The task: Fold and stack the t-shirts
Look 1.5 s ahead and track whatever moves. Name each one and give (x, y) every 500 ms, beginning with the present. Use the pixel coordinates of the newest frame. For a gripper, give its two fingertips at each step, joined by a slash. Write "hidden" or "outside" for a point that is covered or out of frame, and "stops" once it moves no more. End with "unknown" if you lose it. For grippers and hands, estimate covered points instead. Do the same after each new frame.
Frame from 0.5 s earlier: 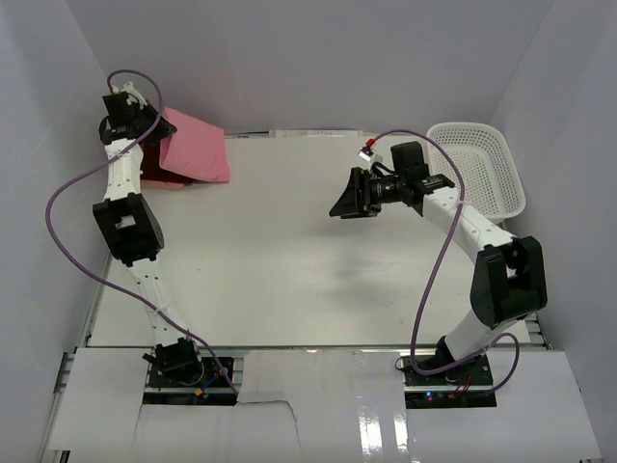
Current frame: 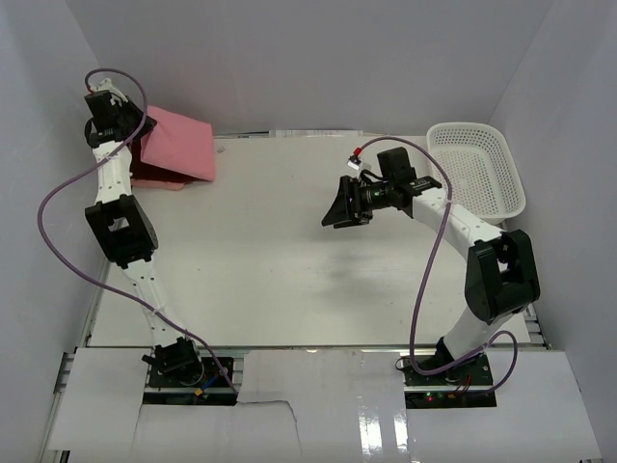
robot's left gripper: (153, 121)/(154, 120) (148, 143)/(149, 142) (122, 154)/(139, 138) (127, 134)/(150, 119)
robot's right gripper: (322, 223)/(333, 225) (318, 226)/(330, 230) (315, 231)/(327, 235) (315, 234)/(327, 238)

